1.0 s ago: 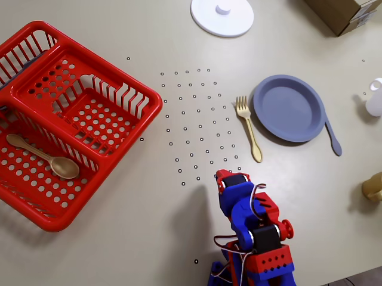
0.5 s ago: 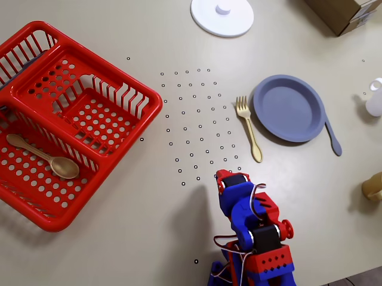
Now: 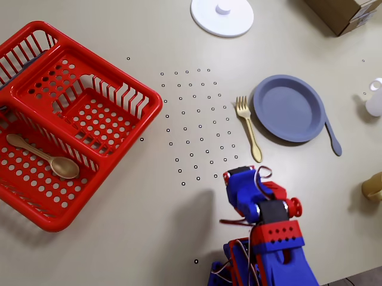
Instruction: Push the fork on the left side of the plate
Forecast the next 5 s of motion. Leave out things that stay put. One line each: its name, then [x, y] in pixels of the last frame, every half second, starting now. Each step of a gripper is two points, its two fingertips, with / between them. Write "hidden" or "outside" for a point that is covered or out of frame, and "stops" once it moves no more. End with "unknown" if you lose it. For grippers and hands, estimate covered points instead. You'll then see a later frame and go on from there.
gold fork: [249, 127] [249, 127] [249, 127] [249, 127] [249, 127] [248, 125] [248, 125] [248, 125] [248, 125] [248, 123] [248, 119]
red and blue gripper: [233, 181]/[230, 182] [257, 168]/[253, 169] [260, 168]/[256, 168] [262, 166]/[259, 166] [264, 163]/[260, 163] [266, 159]/[262, 159] [268, 166]/[264, 166] [263, 166]/[260, 166] [261, 163]/[257, 163] [261, 158]/[258, 158] [262, 153]/[258, 153]

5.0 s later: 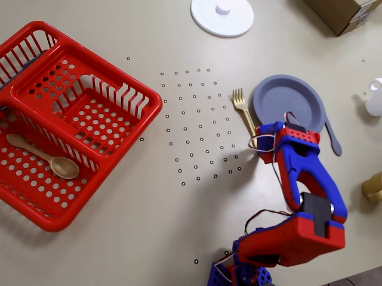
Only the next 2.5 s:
red and blue gripper: [262, 153]/[258, 153] [258, 162]/[254, 162] [243, 157]/[239, 158] [241, 161]/[237, 162] [240, 171]/[236, 172] [240, 171]/[236, 172]

